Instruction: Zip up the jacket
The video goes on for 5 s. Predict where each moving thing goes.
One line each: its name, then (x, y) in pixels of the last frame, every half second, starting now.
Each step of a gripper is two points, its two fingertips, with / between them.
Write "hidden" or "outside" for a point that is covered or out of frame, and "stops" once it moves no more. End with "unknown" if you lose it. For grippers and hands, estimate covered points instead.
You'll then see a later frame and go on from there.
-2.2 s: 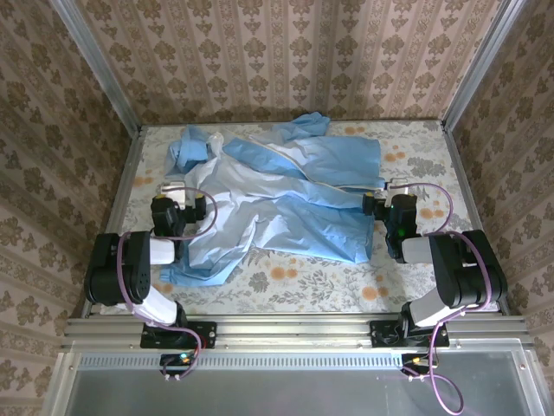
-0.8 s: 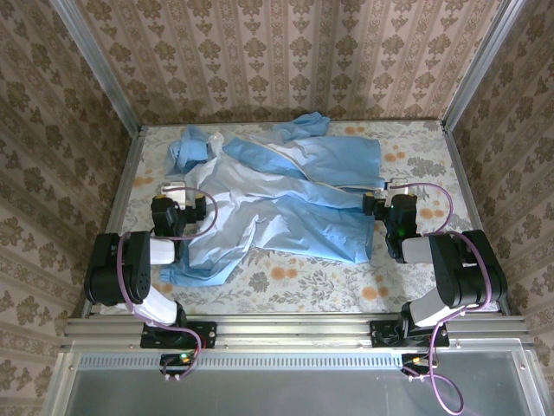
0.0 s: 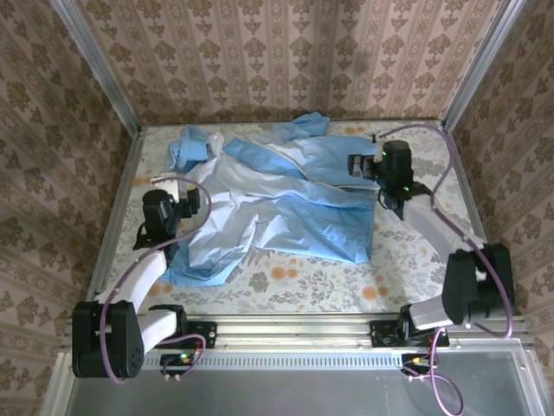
blue and white jacket: (272, 199) (272, 199) (274, 196) (266, 205) (263, 207) (264, 202) (261, 193) (257, 192) stops
robot's left gripper: (162, 190)/(190, 189) (214, 218)/(233, 215) (217, 209)/(232, 204) (202, 185)/(215, 180) (221, 219)/(236, 216) (241, 195)/(254, 191) (233, 175)/(247, 172) (220, 185)/(235, 183) (245, 248)/(253, 248) (228, 251)/(239, 250) (263, 257)/(275, 259)
robot's right gripper: (355, 156)/(386, 155) (309, 178)/(321, 175) (320, 199)/(323, 198) (282, 235)/(290, 232) (303, 207)/(310, 205) (316, 230)/(320, 230) (311, 222)/(317, 223) (299, 218)/(309, 217) (279, 229)/(288, 227) (290, 240)/(298, 239) (310, 234)/(316, 234)

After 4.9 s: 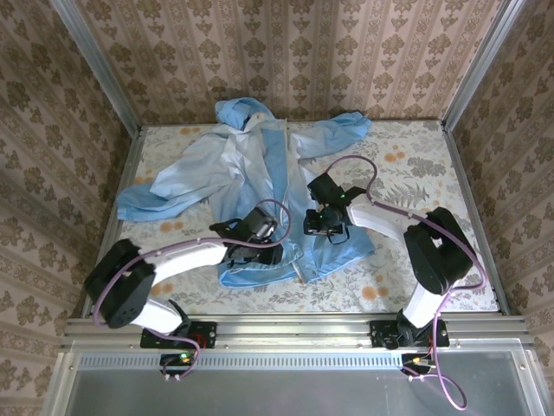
robot's left gripper: (264, 252)/(277, 254) (233, 264)/(246, 262) (221, 262)/(237, 259) (255, 261)/(274, 262) (263, 263)/(280, 264) (254, 260)/(254, 260) (256, 252)/(256, 252) (254, 240)/(254, 240) (253, 241)/(253, 241) (248, 246)/(253, 242) (252, 257)/(259, 252)
robot's right gripper: (308, 231)/(314, 232) (313, 236)/(318, 237) (319, 235)/(325, 236) (307, 238)/(313, 238) (306, 244)/(312, 244) (296, 244)/(304, 244) (270, 240)/(282, 243) (260, 238)/(272, 244) (255, 239)/(261, 243) (256, 239)/(256, 239) (254, 241)/(254, 241)

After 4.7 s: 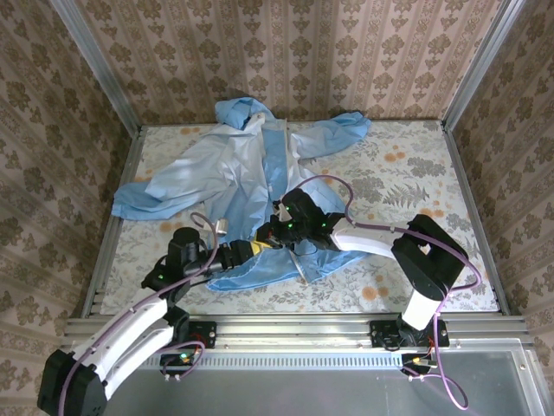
robot's left gripper: (252, 253)/(258, 249) (251, 257)/(259, 251) (252, 252)/(252, 252) (254, 257)/(254, 257) (246, 256)/(250, 253) (241, 253)/(248, 247) (247, 254)/(252, 247) (253, 251)/(253, 251) (249, 258)/(249, 258) stops
robot's right gripper: (255, 240)/(255, 240) (254, 241)/(254, 241) (248, 237)/(254, 241) (249, 239)/(254, 241) (251, 237)/(251, 237) (251, 236)/(251, 236) (251, 238)/(251, 238) (252, 240)/(252, 240) (274, 237)/(285, 238) (309, 256)/(325, 253) (305, 269)/(322, 264)

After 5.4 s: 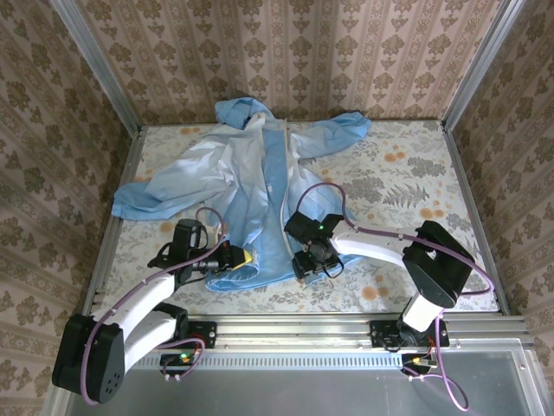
robot's left gripper: (249, 258)/(249, 258) (249, 258)/(249, 258) (249, 258)/(249, 258) (249, 258)/(249, 258) (249, 259)/(249, 259) (252, 255)/(252, 255) (258, 226)/(258, 226) (275, 227)/(275, 227) (275, 234)/(275, 234) (267, 227)/(267, 227) (265, 223)/(265, 223)
robot's right gripper: (303, 273)/(319, 267) (306, 276)/(319, 270) (304, 283)/(315, 276) (304, 281)/(317, 274) (310, 279)/(311, 279) (302, 266)/(302, 266) (290, 238)/(290, 238) (288, 236)/(288, 236) (290, 232)/(290, 232) (286, 230)/(286, 230) (284, 229)/(284, 229)

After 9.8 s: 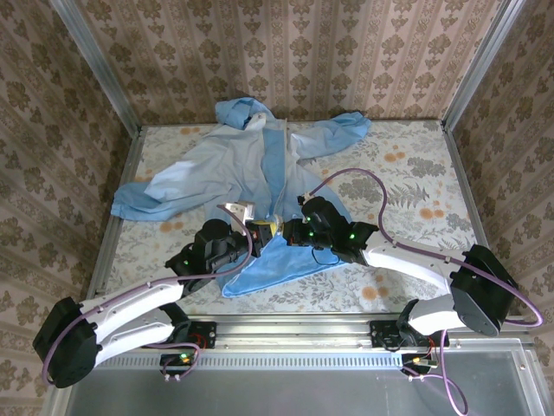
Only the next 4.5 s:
robot's left gripper: (273, 225)/(273, 225) (273, 225)/(273, 225) (273, 226)/(273, 226) (272, 233)/(272, 233) (269, 238)/(269, 238) (269, 237)/(269, 237) (266, 245)/(266, 245) (267, 244)/(267, 244) (272, 249)/(272, 249) (251, 237)/(263, 242)
robot's right gripper: (285, 229)/(285, 229) (285, 229)/(285, 229) (284, 229)/(284, 229) (285, 231)/(285, 231) (283, 235)/(283, 235) (280, 234)/(280, 234) (280, 242)/(280, 242) stops

